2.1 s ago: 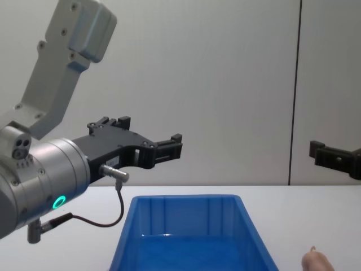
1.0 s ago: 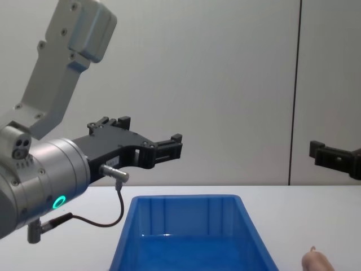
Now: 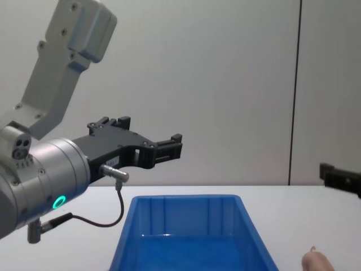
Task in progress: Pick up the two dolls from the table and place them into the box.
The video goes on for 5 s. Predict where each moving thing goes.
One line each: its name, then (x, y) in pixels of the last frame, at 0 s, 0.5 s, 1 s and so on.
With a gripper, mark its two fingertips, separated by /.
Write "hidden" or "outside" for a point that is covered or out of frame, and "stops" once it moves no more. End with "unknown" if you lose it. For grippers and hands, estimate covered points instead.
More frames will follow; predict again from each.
brown toy lion: hidden hidden hidden hidden hidden (351, 214) (321, 177) (253, 179) (176, 242) (172, 258) (174, 259)
robot's right gripper: (322, 174)/outside (343, 208)/outside (359, 240)/outside outside outside (357, 229)/outside (312, 186)/(328, 183) (253, 175)/(267, 172) (184, 187)/(212, 179) (180, 196)/(222, 185) (219, 191)/(265, 181)

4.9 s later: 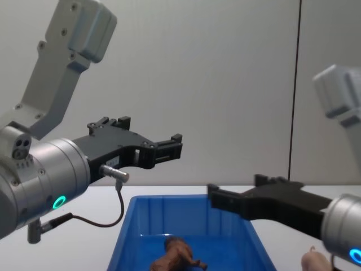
pink toy pig: (318, 265) (318, 265) (318, 265) (317, 265) (316, 265) (313, 259) (296, 209) (248, 174) (226, 240) (221, 255) (220, 255)
robot's right gripper: (209, 192)/(254, 182) (262, 197)/(313, 189) (298, 227)/(353, 220) (296, 259)/(350, 251) outside outside (284, 218)/(304, 213) (237, 183)/(254, 179) (196, 185)/(229, 179) (208, 184)/(253, 178) (259, 186)/(309, 181)

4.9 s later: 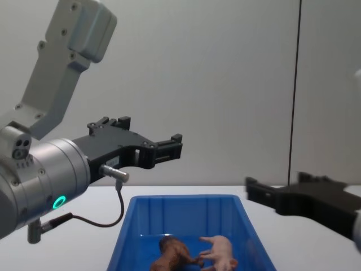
round blue toy: hidden hidden hidden hidden hidden hidden hidden hidden (56, 250) (88, 190) (134, 160)
robot's left gripper: (127, 124)/(175, 141) (126, 125)/(174, 143) (106, 134)/(155, 151) (66, 166)/(118, 178) (39, 202)/(93, 212) (21, 242)/(76, 252) outside outside (48, 240)/(61, 244) (82, 180)/(92, 183) (126, 149)/(138, 153)
robot's right gripper: (248, 185)/(297, 180) (283, 189)/(336, 184) (293, 189)/(347, 185) (296, 190)/(351, 185) stops

